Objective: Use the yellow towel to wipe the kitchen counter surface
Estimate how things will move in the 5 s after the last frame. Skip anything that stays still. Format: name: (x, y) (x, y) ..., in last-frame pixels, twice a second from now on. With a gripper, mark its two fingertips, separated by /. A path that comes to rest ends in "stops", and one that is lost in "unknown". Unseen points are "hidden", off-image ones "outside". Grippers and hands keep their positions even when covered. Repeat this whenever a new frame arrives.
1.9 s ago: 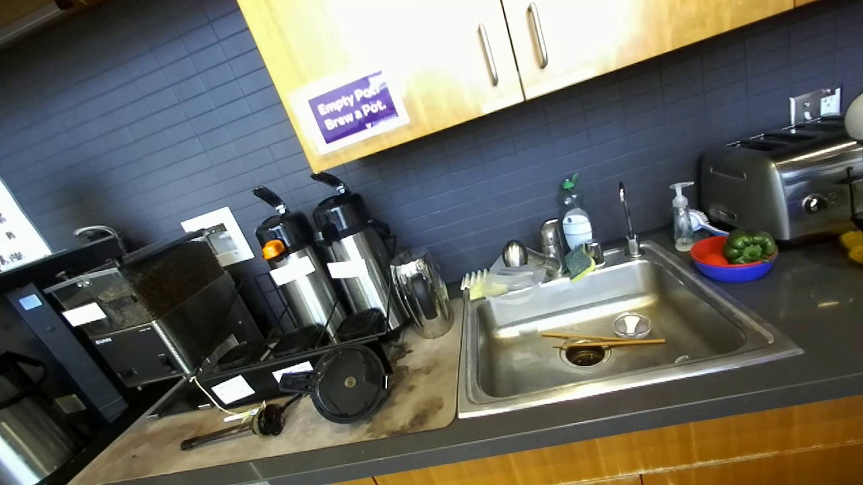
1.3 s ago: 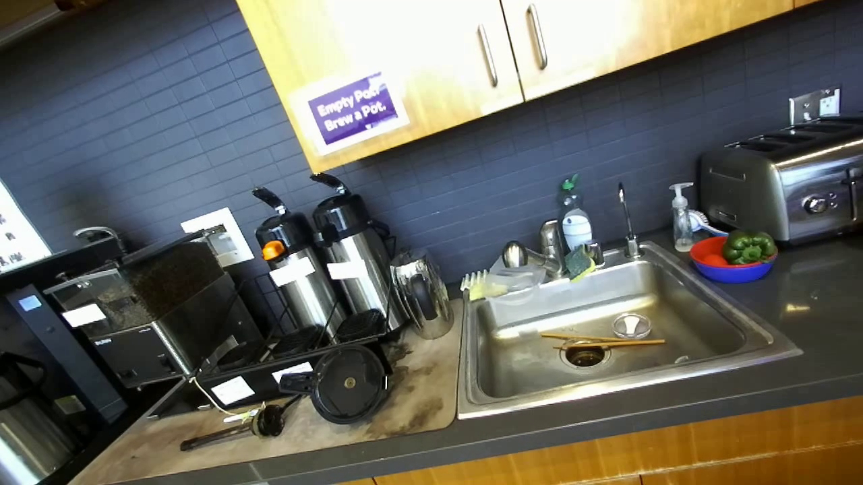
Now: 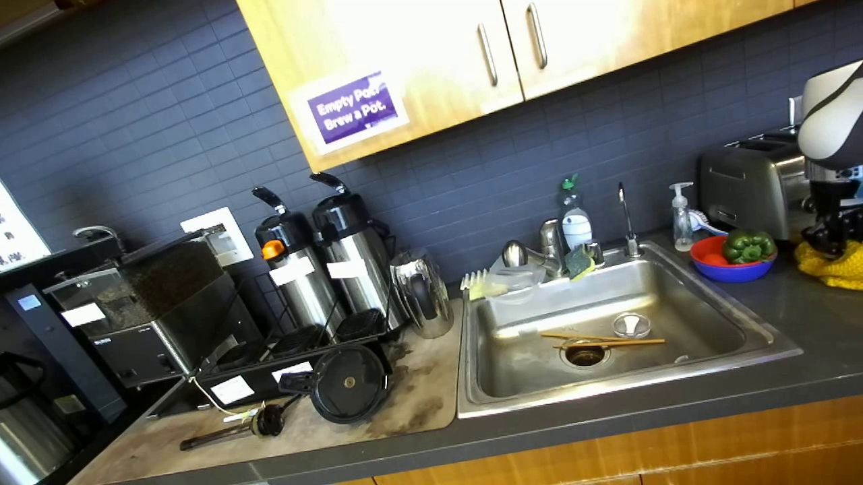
yellow towel: (839, 264) (844, 257) hidden hidden (857, 247) (850, 257) (850, 258) (856, 256) hidden hidden hidden
black robot gripper: (832, 260)/(827, 253) (844, 252)/(839, 247) outside outside outside (854, 248)/(848, 243) (857, 253)/(851, 248) outside outside outside outside

